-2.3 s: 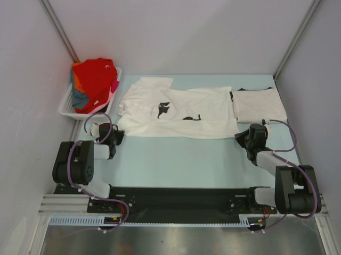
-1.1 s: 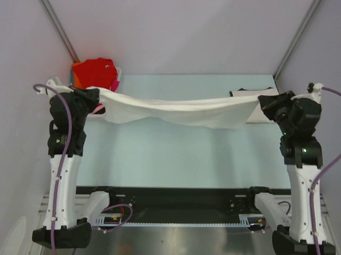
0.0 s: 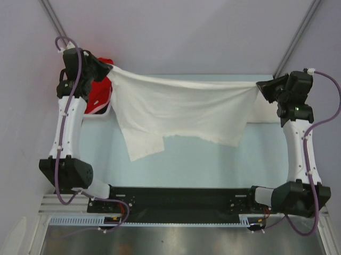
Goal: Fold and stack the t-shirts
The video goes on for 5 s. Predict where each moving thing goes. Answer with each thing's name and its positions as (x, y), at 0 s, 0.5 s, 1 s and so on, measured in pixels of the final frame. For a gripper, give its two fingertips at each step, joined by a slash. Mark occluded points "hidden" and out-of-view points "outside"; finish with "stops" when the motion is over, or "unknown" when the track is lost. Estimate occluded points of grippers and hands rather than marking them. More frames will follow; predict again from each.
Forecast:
white t-shirt with black print: (177, 110) (180, 81) (180, 92) (176, 110) (173, 118) (174, 120) (174, 121) (173, 123) stops
robot's left gripper: (110, 66)/(110, 66) (112, 23)/(112, 23) (131, 107)/(131, 107) (116, 128)/(116, 128) (110, 145)/(113, 140) (110, 149)/(113, 144) (99, 142)/(101, 138) (97, 147)/(105, 136) (115, 137)/(117, 135) (118, 131)/(118, 131) (117, 131)/(117, 131)
robot's right gripper: (259, 83)/(259, 83) (262, 46)/(262, 46) (238, 107)/(238, 107) (235, 131)/(235, 131) (236, 146)/(236, 146) (239, 149)/(239, 149) (240, 149)/(240, 149) (241, 150)/(241, 150) (242, 151)/(242, 151) (242, 151)/(242, 151) (245, 155)/(245, 155)

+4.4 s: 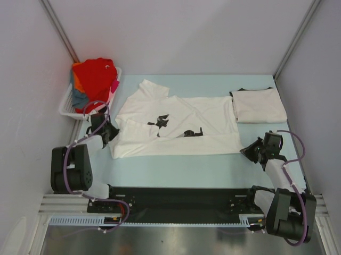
robot's left gripper: (118, 131)/(118, 131) (118, 131)/(118, 131) (106, 136)/(106, 136) (110, 136)/(113, 131) (129, 143)/(132, 140) (137, 128)/(137, 128) (140, 129)/(140, 129) (134, 132)/(134, 132) (130, 135)/(131, 134) (131, 105)/(143, 99) (141, 85)/(152, 79)
robot's right gripper: (242, 151)/(242, 151) (245, 154)/(245, 154) (242, 156)/(244, 159) (235, 135)/(240, 138) (203, 138)/(203, 138) (202, 141)/(202, 141) (197, 148)/(197, 148) (191, 157)/(191, 157) (198, 139)/(201, 139) (214, 103)/(220, 106) (222, 99)/(231, 103)

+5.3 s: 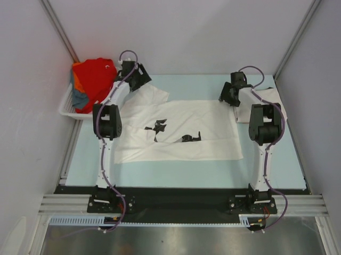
robot's left gripper: (140, 87)/(151, 80) (140, 88)/(149, 80) (145, 87)/(148, 84) (146, 86)/(146, 86) (142, 87)/(142, 87) (140, 86)/(140, 86) stops
robot's right gripper: (221, 101)/(230, 105) (216, 101)/(226, 105) (218, 100)/(227, 104) (219, 99)/(228, 104) (223, 99)/(233, 103) (226, 98)/(233, 102) (229, 99)/(233, 102) (231, 99)/(234, 103) stops

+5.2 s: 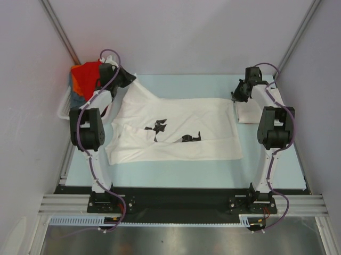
white t-shirt with black print: (172, 127) (173, 129) (173, 131) (173, 135) (174, 139) stops
robot's left gripper: (135, 77)/(135, 77) (135, 86)/(135, 86) (133, 93)/(133, 93) (129, 105)/(129, 105) (122, 112)/(122, 112) (122, 121)/(122, 121) (122, 134)/(123, 134) (120, 137)/(129, 133) (127, 126)/(136, 121) (130, 130)/(138, 125) (129, 130)/(137, 125)
robot's right gripper: (233, 100)/(233, 100) (233, 103)/(233, 103) (236, 107)/(236, 107) (238, 114)/(238, 114) (241, 121)/(241, 121) (239, 132)/(239, 132) (240, 132)/(241, 133) (226, 124)/(231, 128) (168, 120)/(173, 121) (154, 129)/(159, 130) (155, 137)/(157, 137)

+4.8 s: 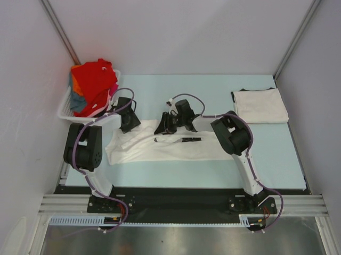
robot's left gripper: (129, 130)/(137, 125) (129, 130)/(137, 125) (129, 130)/(136, 125) (128, 131)/(136, 126) (128, 131)/(136, 126) (128, 131)/(136, 126) (130, 131)/(137, 127) (134, 135)/(142, 131) (134, 134)/(142, 130) (134, 134)/(142, 130) (127, 140)/(135, 135)
robot's right gripper: (155, 134)/(157, 134) (158, 145)/(159, 145) (155, 140)/(160, 140) (149, 131)/(155, 130) (151, 140)/(151, 140) (157, 150)/(159, 150) (154, 148)/(160, 146) (142, 141)/(147, 140) (139, 151)/(143, 150) (146, 163)/(149, 161) (146, 157)/(152, 156)

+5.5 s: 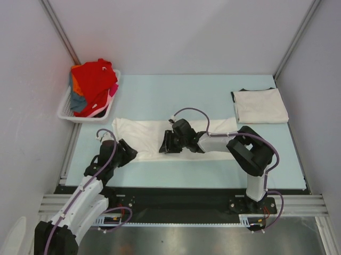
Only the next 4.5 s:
robot's left gripper: (127, 157)/(136, 151) (129, 156)/(137, 151) (132, 158)/(134, 157) (133, 156)/(133, 156) (133, 159)/(133, 159) (126, 161)/(134, 153) (124, 144)/(133, 137) (131, 143)/(139, 137) (131, 141)/(138, 135) (129, 136)/(138, 130)
robot's right gripper: (160, 151)/(165, 152) (162, 154)/(162, 154) (162, 150)/(162, 150) (163, 150)/(163, 150) (164, 149)/(165, 150) (161, 147)/(165, 148) (151, 158)/(156, 159) (140, 151)/(144, 151) (147, 158)/(150, 158) (175, 133)/(178, 133)

